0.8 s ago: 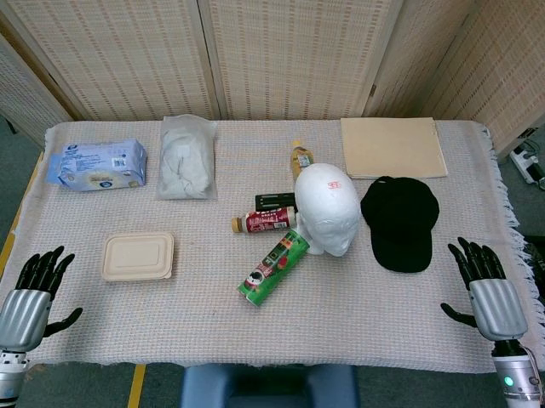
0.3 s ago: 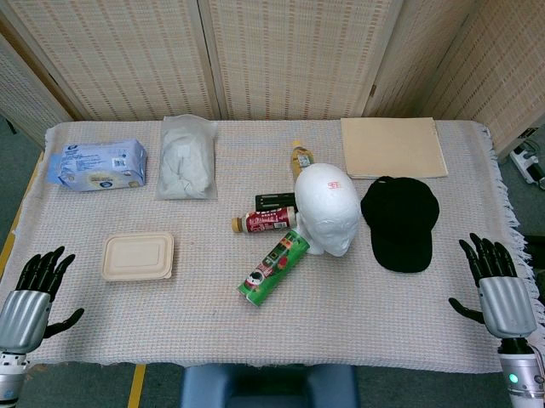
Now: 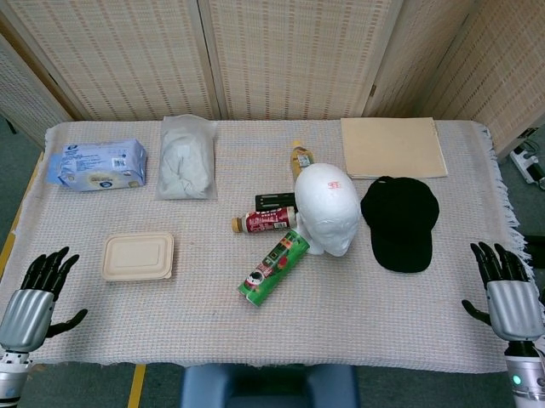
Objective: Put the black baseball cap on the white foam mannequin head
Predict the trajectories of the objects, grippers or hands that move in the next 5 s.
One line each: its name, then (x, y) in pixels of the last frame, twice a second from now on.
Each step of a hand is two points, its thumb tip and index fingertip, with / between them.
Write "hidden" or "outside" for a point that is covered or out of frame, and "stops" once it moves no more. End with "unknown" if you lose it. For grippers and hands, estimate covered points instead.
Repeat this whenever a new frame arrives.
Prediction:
black baseball cap: (401, 222) (401, 222) (401, 222) (401, 222) (401, 222) (401, 219) (402, 211) (400, 204) (405, 195) (426, 177) (415, 136)
left hand: (86, 310)/(77, 256) (84, 310)/(74, 255) (83, 311)/(73, 255) (82, 310)/(73, 255) (80, 309)/(70, 254) (79, 308)/(67, 252) (77, 306)/(62, 251) stops
right hand: (463, 301)/(472, 244) (450, 294)/(455, 257) (438, 285)/(442, 260) (423, 277)/(429, 253) (410, 275)/(417, 252) (408, 269)/(416, 247) (411, 256)/(419, 238) (417, 245)/(421, 229) (432, 229)/(435, 218) (460, 198)/(465, 188) (455, 154)/(459, 145)

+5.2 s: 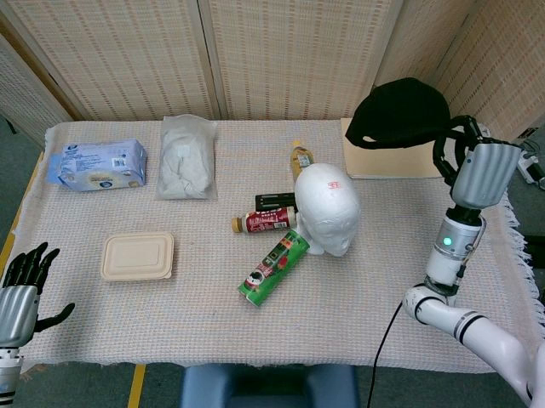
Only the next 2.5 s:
black baseball cap: (400, 115) (341, 135) (334, 170) (333, 208) (338, 213) (338, 214)
right hand: (444, 134)/(446, 127) (381, 151)/(384, 142) (368, 195)/(373, 181) (360, 242)/(364, 234) (365, 254)/(369, 245) (389, 268)/(399, 218)

